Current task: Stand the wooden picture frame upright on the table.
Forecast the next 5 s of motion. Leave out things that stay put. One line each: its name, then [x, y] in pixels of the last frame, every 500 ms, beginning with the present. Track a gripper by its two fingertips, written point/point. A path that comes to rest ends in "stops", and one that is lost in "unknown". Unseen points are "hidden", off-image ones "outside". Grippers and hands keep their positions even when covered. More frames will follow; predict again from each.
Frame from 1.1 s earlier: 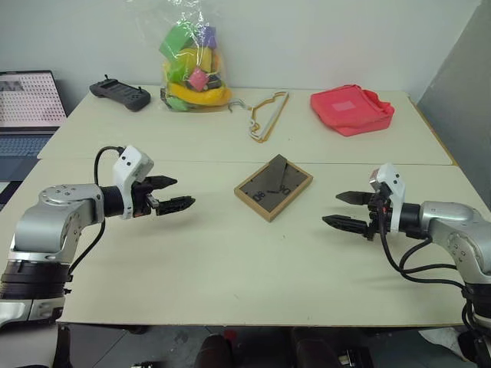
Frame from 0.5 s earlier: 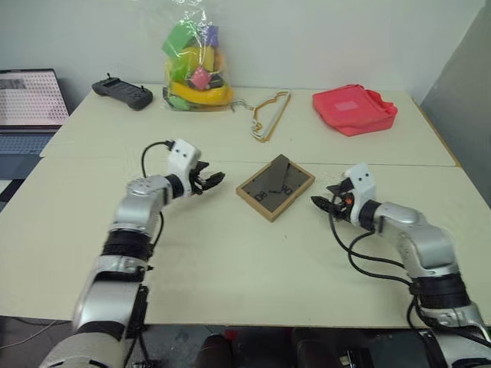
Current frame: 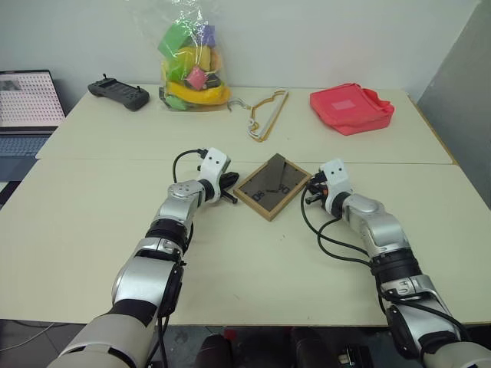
wooden picture frame: [273, 187] [260, 201] [248, 221] [244, 229] [248, 229] [242, 232] [226, 238] [213, 203] [219, 192] [226, 192] [230, 197]
left gripper: [237, 174]/[239, 176] [227, 196]/[228, 199] [210, 222]/[212, 224] [203, 241]/[203, 244] [224, 246]/[221, 250] [239, 247]/[236, 252] [245, 254]/[242, 258] [229, 228]/[228, 233] [231, 222]/[230, 227] [236, 224]/[234, 228] [238, 227]/[236, 232]
right gripper: [309, 180]/[306, 184] [297, 193]/[294, 197] [287, 212]/[285, 214] [283, 216]/[282, 219] [280, 214]/[279, 217] [271, 220]/[271, 223] [265, 227]/[264, 229] [280, 169]/[275, 177] [260, 161]/[255, 179] [251, 165]/[244, 193] [271, 175]/[265, 184]

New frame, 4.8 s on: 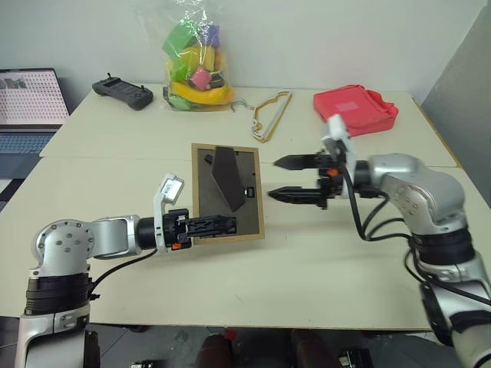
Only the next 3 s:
wooden picture frame: [228, 193] [233, 203] [239, 211] [246, 206] [243, 177] [244, 163] [249, 161]
left gripper: [236, 225]/[235, 228] [241, 230]/[239, 236] [246, 238]/[243, 244] [226, 209]/[223, 217] [200, 201]/[217, 212] [187, 206]/[219, 219] [187, 199]/[216, 212]
right gripper: [272, 163]/[267, 193] [268, 192]/[262, 170] [260, 190]/[254, 174] [268, 187]/[264, 176] [260, 183]/[256, 182] [256, 185]/[250, 193] [275, 185]/[262, 200]

